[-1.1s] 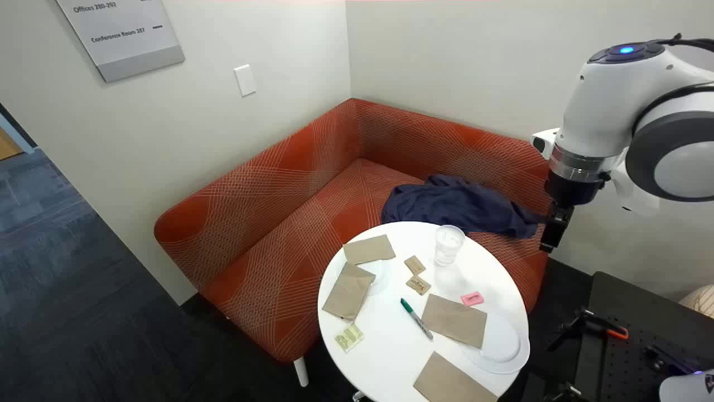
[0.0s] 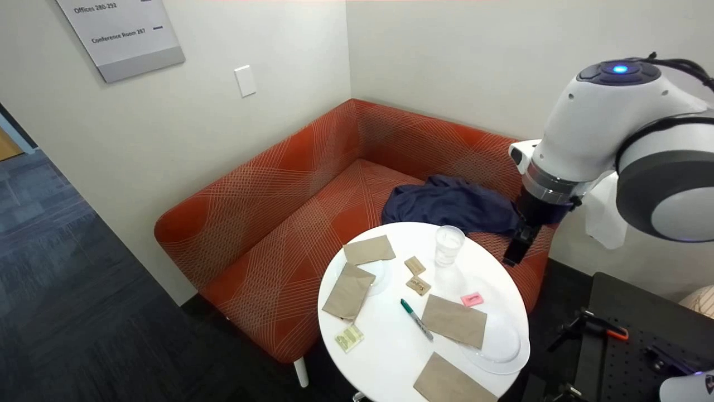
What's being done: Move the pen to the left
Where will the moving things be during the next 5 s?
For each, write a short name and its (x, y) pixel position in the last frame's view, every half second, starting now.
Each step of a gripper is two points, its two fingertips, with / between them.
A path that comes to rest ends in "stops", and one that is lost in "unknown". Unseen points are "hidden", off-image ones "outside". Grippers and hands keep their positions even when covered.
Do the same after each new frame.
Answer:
gripper: (523, 230)/(509, 260) (478, 249)/(454, 274) (452, 263)/(427, 283) (441, 281)/(417, 301) (439, 291)/(416, 311) (433, 293)/(411, 312) (428, 292)/(405, 311) (428, 291)/(405, 310) (420, 296)/(398, 314) (416, 297)/(394, 314) (414, 304)/(400, 315)

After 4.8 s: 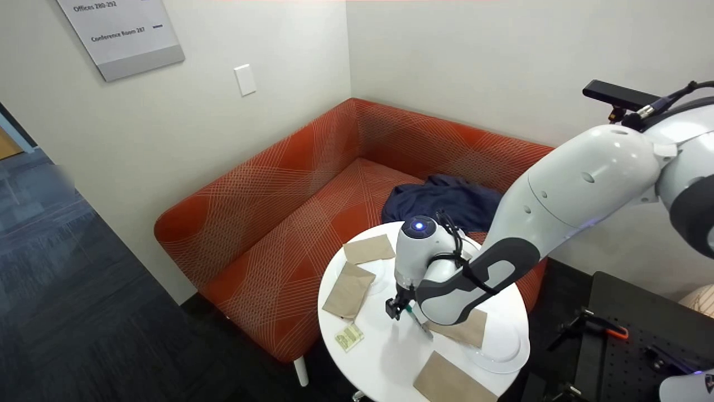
green-capped marker pen: (416, 319) (416, 319) (415, 319) (408, 322) (399, 332) (396, 343) (395, 345) (393, 336) stops
gripper: (416, 301)/(397, 316) (411, 308)/(405, 314) (410, 310)/(406, 312) (402, 311)/(399, 314) (389, 320)/(387, 324) (387, 335)/(385, 340) (386, 339)/(386, 344) (383, 334)/(385, 353) (380, 313)/(383, 346) (385, 302)/(387, 335) (391, 297)/(393, 330)

